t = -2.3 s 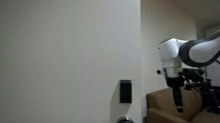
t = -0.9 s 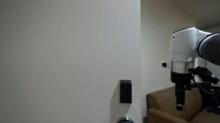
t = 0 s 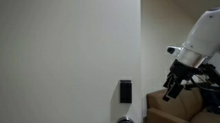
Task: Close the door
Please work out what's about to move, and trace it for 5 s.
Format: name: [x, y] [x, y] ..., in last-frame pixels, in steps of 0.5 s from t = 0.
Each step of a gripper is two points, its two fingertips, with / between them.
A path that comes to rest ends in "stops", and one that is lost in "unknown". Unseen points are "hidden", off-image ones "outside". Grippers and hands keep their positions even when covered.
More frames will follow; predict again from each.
gripper: [165, 87]/[164, 99] [163, 86]/[165, 100] [157, 85]/[160, 99] [151, 95]/[161, 111] [152, 103]/[171, 122] [148, 97]/[167, 119] [144, 88]/[159, 116] [142, 77]/[150, 98] [140, 75]/[146, 93] [139, 73]/[144, 91] [138, 71]/[142, 88]

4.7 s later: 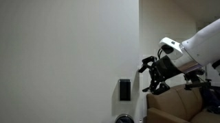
gripper: [139, 73]/[143, 90] [139, 70]/[142, 86] [139, 70]/[141, 84] [139, 71]/[141, 84] [148, 72]/[150, 86] [147, 73]/[152, 89] [146, 75]/[153, 93] [139, 66]/[145, 84] [123, 58]/[128, 74] [115, 58]/[120, 73] [114, 59]/[119, 72]

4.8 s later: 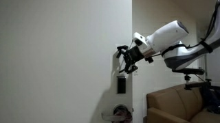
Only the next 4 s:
gripper: [114, 59]/[119, 72] [114, 60]/[119, 72] [114, 62]/[119, 74] [117, 74]/[123, 88] [118, 75]/[123, 89] [132, 86]/[136, 98] [134, 88]/[138, 101] [141, 109]/[145, 122] outside

